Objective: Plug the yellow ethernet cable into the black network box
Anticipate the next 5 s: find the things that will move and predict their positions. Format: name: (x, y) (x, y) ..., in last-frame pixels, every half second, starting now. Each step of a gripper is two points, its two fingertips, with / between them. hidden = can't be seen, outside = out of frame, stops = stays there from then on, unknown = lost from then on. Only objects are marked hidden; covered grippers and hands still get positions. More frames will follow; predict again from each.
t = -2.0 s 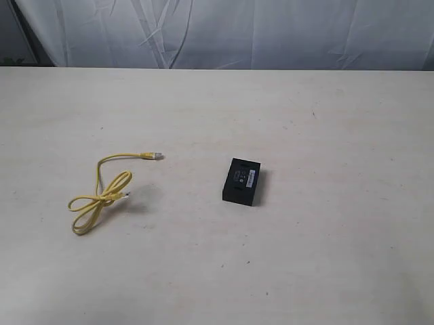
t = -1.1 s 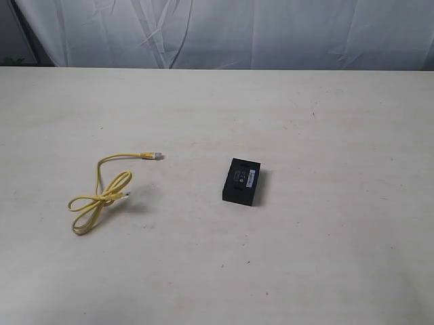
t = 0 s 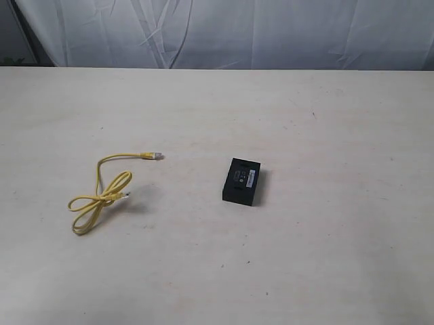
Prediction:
robot's right gripper: outside outside outside (378, 125)/(378, 125) (233, 149)/(233, 149) (209, 180)/(209, 180) (236, 203)/(236, 203) (243, 202)/(243, 202) (265, 162)/(265, 162) (294, 141)/(294, 141) (264, 155)/(264, 155)

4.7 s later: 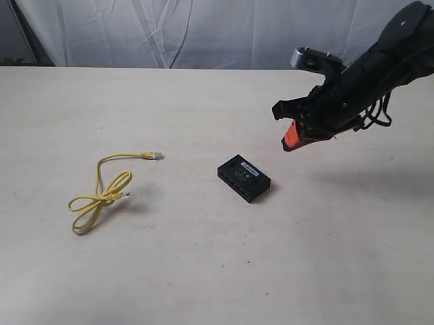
robot's right gripper: (282, 147)/(282, 147) (255, 159)/(255, 159) (256, 158)/(256, 158) (255, 165)/(255, 165) (254, 166)/(254, 166) (254, 166)/(254, 166) (254, 166)/(254, 166) (254, 166)/(254, 166) (252, 164)/(252, 164) (253, 156)/(253, 156) (247, 161)/(247, 161)

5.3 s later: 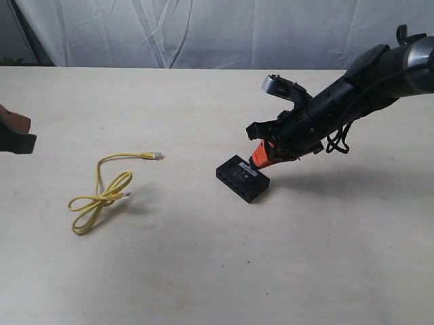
yellow ethernet cable: (106, 194) (106, 194) (106, 194) (106, 194) (106, 194) (106, 194) (104, 190) (103, 187) (105, 169) (107, 191) (127, 226)
robot's left gripper: (26, 122)/(26, 122) (45, 100)/(45, 100) (107, 104)/(107, 105) (125, 140)/(125, 140) (136, 148)/(136, 148) (144, 145)/(139, 163) (144, 155)/(142, 160) (141, 142)/(140, 148) (130, 98)/(130, 104) (124, 128)/(127, 134) (152, 189)/(154, 195)
robot's right gripper: (249, 166)/(249, 166) (249, 167)/(249, 167) (249, 171)/(249, 171) (248, 175)/(248, 175) stops

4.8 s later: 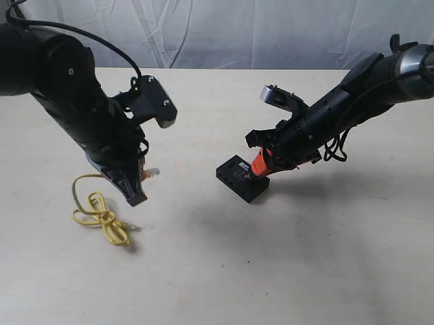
yellow ethernet cable: (106, 212) (160, 247) (183, 260) (185, 260) (188, 249) (184, 213) (166, 169) (172, 200) (175, 173) (166, 183) (159, 204)
robot's left gripper: (137, 172)/(140, 179) (182, 193)/(185, 199) (195, 187)/(198, 192) (195, 185)/(198, 190) (205, 184)/(208, 189) (200, 155)/(204, 160) (177, 103)/(182, 108) (161, 147)/(166, 153) (167, 100)/(172, 104) (192, 125)/(195, 132) (174, 126)/(178, 133)
robot's right gripper: (248, 175)/(248, 175) (248, 159)/(248, 159) (263, 140)/(263, 140) (259, 145)/(259, 145) (258, 152)/(258, 152) (253, 153)/(253, 153) stops

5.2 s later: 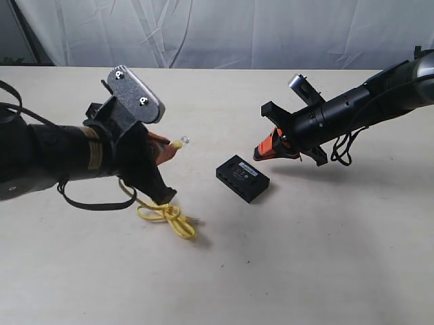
yellow ethernet cable: (164, 209) (183, 213) (188, 209) (186, 211) (172, 213) (202, 224) (213, 237) (211, 239) (207, 234) (205, 229) (205, 224)
robot's left gripper: (168, 145)/(173, 151) (165, 173)/(170, 177) (175, 163)/(179, 167) (188, 152)/(191, 159) (163, 145)/(168, 150) (184, 175)/(187, 179) (200, 185)/(203, 190) (204, 180)/(207, 184) (197, 183)/(200, 188) (202, 176)/(205, 181) (202, 180)/(205, 184)
robot's right gripper: (254, 155)/(254, 155) (254, 155)/(254, 155) (254, 154)/(254, 154) (254, 154)/(254, 154) (254, 154)/(254, 154) (253, 151)/(253, 151) (254, 152)/(254, 152) (254, 152)/(254, 152) (254, 152)/(254, 152) (254, 153)/(254, 153) (240, 163)/(240, 163)

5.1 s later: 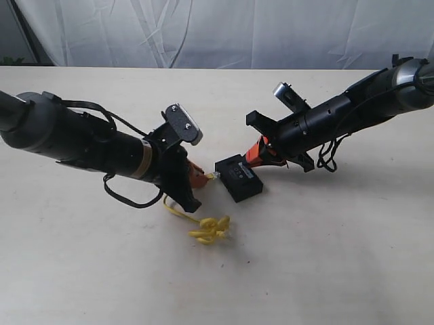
yellow ethernet cable: (205, 223) (203, 215) (203, 215) (202, 213) (202, 214) (204, 224) (203, 233) (203, 216) (202, 216) (204, 214) (205, 212)
robot's left gripper: (202, 177)/(205, 182) (198, 173)/(200, 178) (197, 177)/(199, 182) (196, 175)/(198, 180) (196, 174)/(198, 179) (200, 178)/(202, 184) (199, 189)/(201, 194) (195, 173)/(197, 179) (196, 175)/(198, 181) (203, 177)/(205, 182) (207, 173)/(209, 178)

